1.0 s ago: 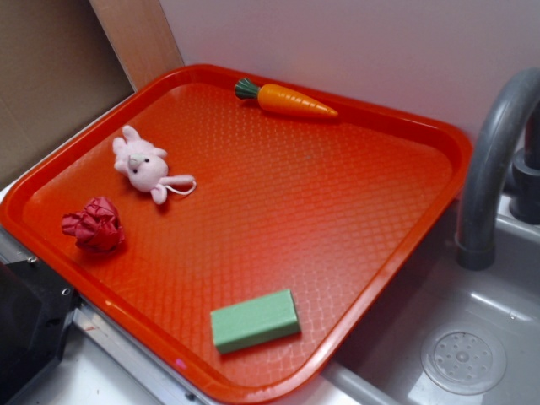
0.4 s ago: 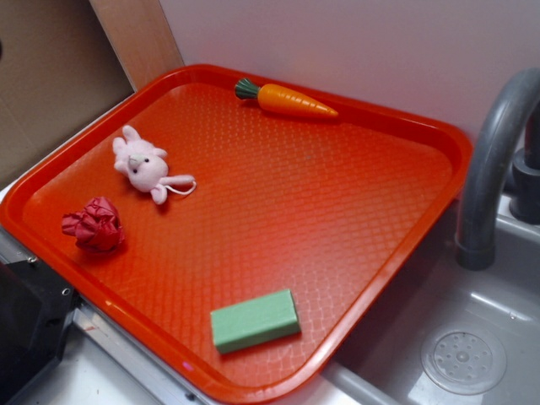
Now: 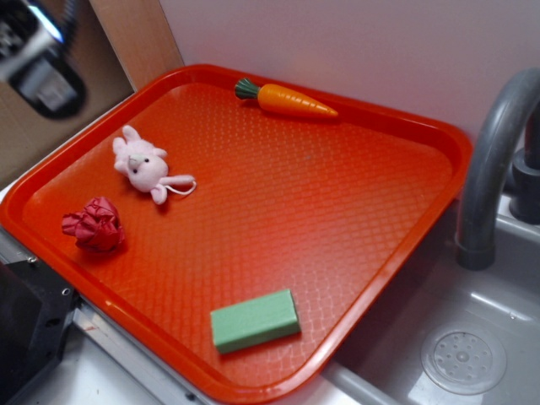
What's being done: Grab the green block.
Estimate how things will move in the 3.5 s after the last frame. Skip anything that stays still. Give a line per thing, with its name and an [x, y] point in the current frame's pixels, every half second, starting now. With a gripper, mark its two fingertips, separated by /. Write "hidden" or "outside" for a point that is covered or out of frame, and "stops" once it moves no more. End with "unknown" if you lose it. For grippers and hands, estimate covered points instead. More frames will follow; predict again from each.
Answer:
green block: [255, 321] [255, 321] [255, 321] [255, 321] [256, 321] [249, 298] [224, 224] [173, 103]
robot's right gripper: [64, 51]/[75, 91] [195, 140]/[210, 202] [244, 235]/[255, 305] [250, 279]/[256, 350] [257, 297]/[263, 368] [254, 303]/[260, 355] [226, 220]/[243, 265] [154, 74]/[182, 98]

